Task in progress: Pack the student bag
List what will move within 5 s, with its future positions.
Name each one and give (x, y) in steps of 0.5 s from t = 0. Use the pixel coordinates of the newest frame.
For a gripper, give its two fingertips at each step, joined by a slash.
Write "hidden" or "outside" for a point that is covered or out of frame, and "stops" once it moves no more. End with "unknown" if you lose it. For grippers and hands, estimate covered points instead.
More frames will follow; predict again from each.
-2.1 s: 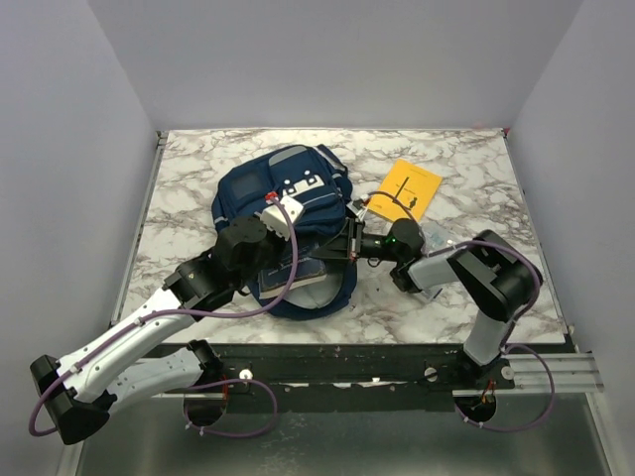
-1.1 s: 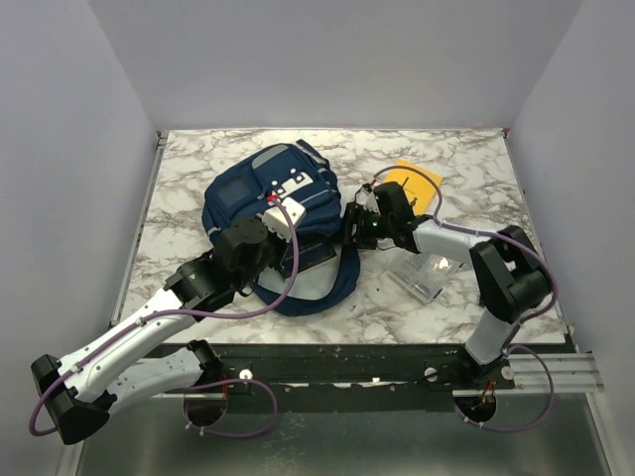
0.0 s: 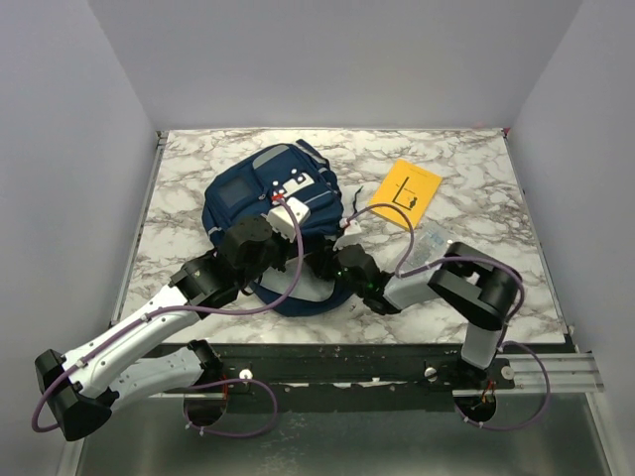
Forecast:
robot's left gripper: (295, 238)/(295, 238) (294, 234)/(294, 234) (293, 235)/(293, 235) (294, 235)/(294, 235) (296, 243)/(296, 243) (284, 260)/(306, 283) (374, 220)/(402, 220) (379, 215)/(402, 196) (376, 222)/(390, 198) (373, 223)/(385, 204) (372, 212)/(390, 196)
robot's right gripper: (307, 256)/(313, 255) (297, 236)/(308, 234) (344, 254)/(364, 249) (409, 196)/(440, 208) (404, 183)/(429, 197) (413, 161)/(438, 173) (420, 162)/(443, 173) (414, 164)/(434, 173) (410, 171)/(428, 180) (417, 185)/(432, 195) (415, 190)/(428, 201)

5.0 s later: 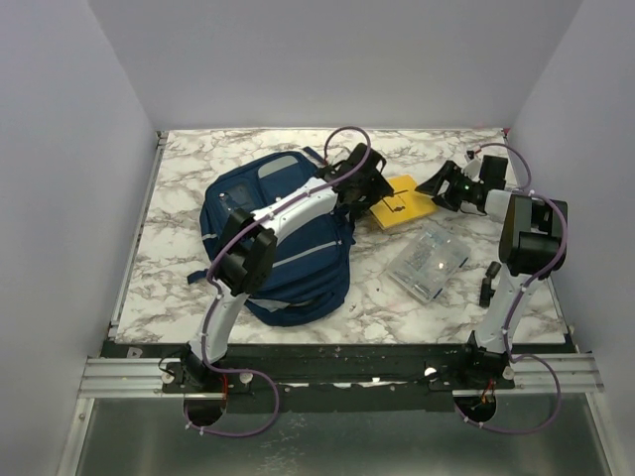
yellow book: (396, 202) (382, 200) (352, 225) (344, 228) (338, 231) (335, 232) (334, 227) (326, 215) (321, 237) (325, 278) (345, 261)
robot's left gripper: (373, 211)/(390, 196) (369, 205)/(388, 190) (327, 238)/(349, 224) (312, 243)/(335, 229) (300, 239)/(324, 227) (292, 236)/(315, 225) (320, 231)/(321, 230) (306, 221)/(307, 220) (290, 249)/(290, 250) (289, 277)/(289, 278) (283, 261)/(293, 265)
robot's right gripper: (415, 190)/(428, 201) (390, 198)/(404, 206) (365, 216)/(381, 223) (360, 218)/(374, 228) (353, 225)/(366, 234) (352, 226)/(366, 235) (353, 229)/(366, 238) (361, 216)/(379, 221) (374, 257)/(377, 249) (366, 301)/(362, 293) (354, 293)/(354, 293)

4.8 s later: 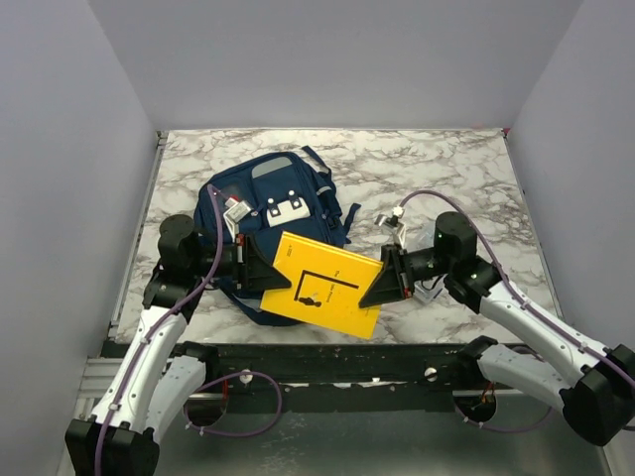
yellow book: (324, 285) (376, 224) (400, 211) (404, 214) (394, 226) (352, 265) (321, 263) (305, 240) (302, 240) hidden hidden
robot's left gripper: (292, 281)/(292, 282) (258, 265)/(282, 269) (280, 291)/(298, 298) (289, 292)/(306, 302) (303, 267)/(303, 267) (298, 221)/(298, 221) (307, 230)/(307, 230) stops
robot's right gripper: (359, 302)/(359, 301) (375, 252)/(377, 252) (406, 240)/(410, 240) (407, 245)/(411, 245) (400, 253)/(404, 253) (366, 283)/(367, 285) (334, 279)/(334, 282) (298, 246)/(299, 247) (307, 248)/(312, 256) (303, 252)/(304, 253) (286, 236)/(290, 242)

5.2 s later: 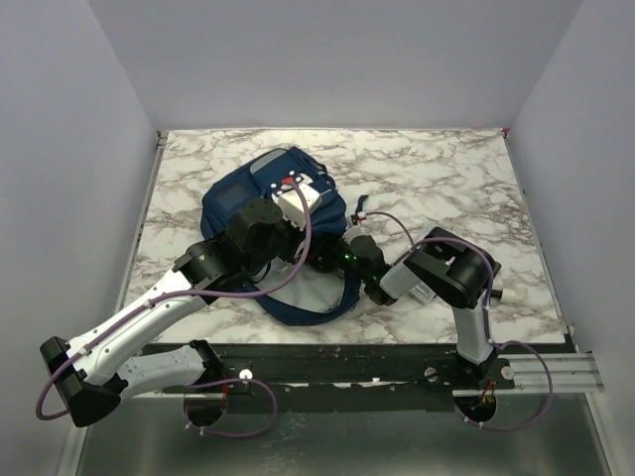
robot's left gripper: (306, 232)/(306, 232) (306, 232)/(306, 232) (305, 231)/(305, 231) (305, 230)/(305, 230) (311, 251)/(311, 251) (308, 255)/(311, 256) (278, 257)/(305, 266) (254, 284)/(282, 283) (252, 283)/(282, 281) (257, 283)/(282, 282) (251, 280)/(276, 272)
robot's right gripper: (292, 243)/(299, 252) (296, 250)/(300, 256) (288, 241)/(295, 248) (328, 256)/(344, 256) (339, 252)/(351, 260) (305, 250)/(308, 258) (332, 227)/(332, 227) (342, 254)/(350, 265) (342, 262)/(350, 275) (335, 255)/(335, 255) (351, 212)/(351, 212)

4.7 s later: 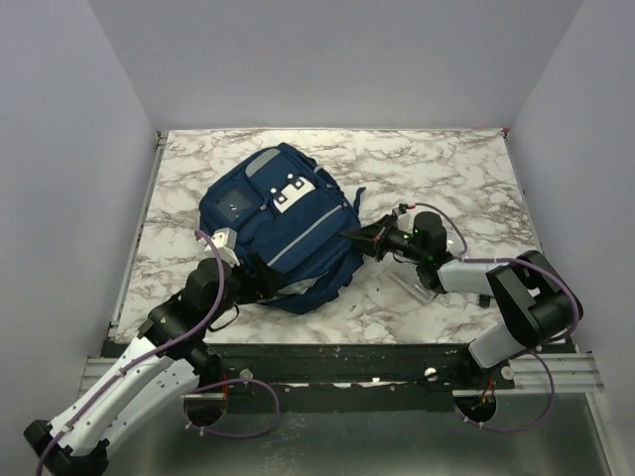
navy blue backpack: (281, 227) (286, 218) stops
robot's left gripper: (258, 279)/(283, 275) (252, 289)/(276, 280) (273, 281)/(296, 275) (290, 279)/(297, 278) (293, 282)/(296, 281) (283, 287)/(297, 284) (247, 266)/(264, 254) (250, 275)/(266, 262) (250, 276)/(266, 263) (251, 274)/(265, 256) (260, 260)/(260, 260)
robot's right gripper: (343, 235)/(343, 235) (355, 207)/(355, 207) (354, 196)/(354, 197) (357, 194)/(360, 203) (354, 233)/(365, 237) (340, 271)/(350, 267) (286, 308)/(302, 301) (272, 286)/(287, 281) (271, 279)/(275, 278) (276, 285)/(277, 285) (282, 294)/(282, 294)

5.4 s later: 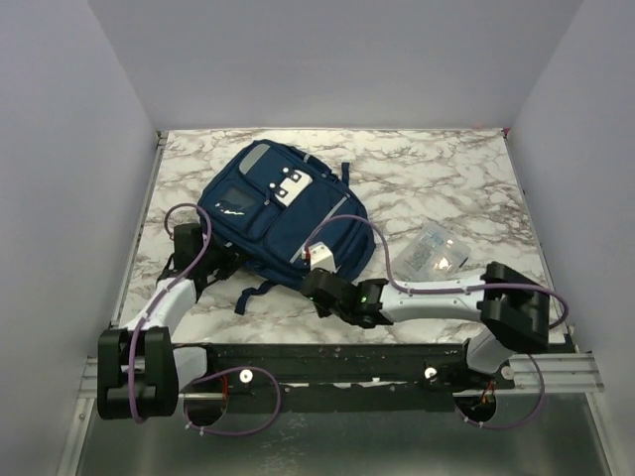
navy blue backpack: (285, 217) (282, 220) (282, 222) (280, 224) (274, 222) (266, 220) stops
robot's left gripper: (245, 256)/(245, 256) (234, 262)/(245, 247) (282, 301)/(291, 286) (297, 298)/(300, 289) (279, 283)/(279, 283) (248, 279)/(249, 277) (260, 290)/(266, 274) (290, 263)/(310, 270) (302, 280)/(310, 296) (306, 279)/(312, 291) (293, 269)/(293, 269)
robot's right gripper: (317, 297)/(317, 297) (325, 299)/(325, 298) (320, 300)/(320, 300) (316, 304)/(316, 303) (324, 295)/(324, 295) (333, 277)/(334, 277) (329, 283)/(329, 283) (328, 284)/(329, 284) (319, 287)/(319, 287) (318, 287)/(318, 287) (316, 271)/(316, 271)

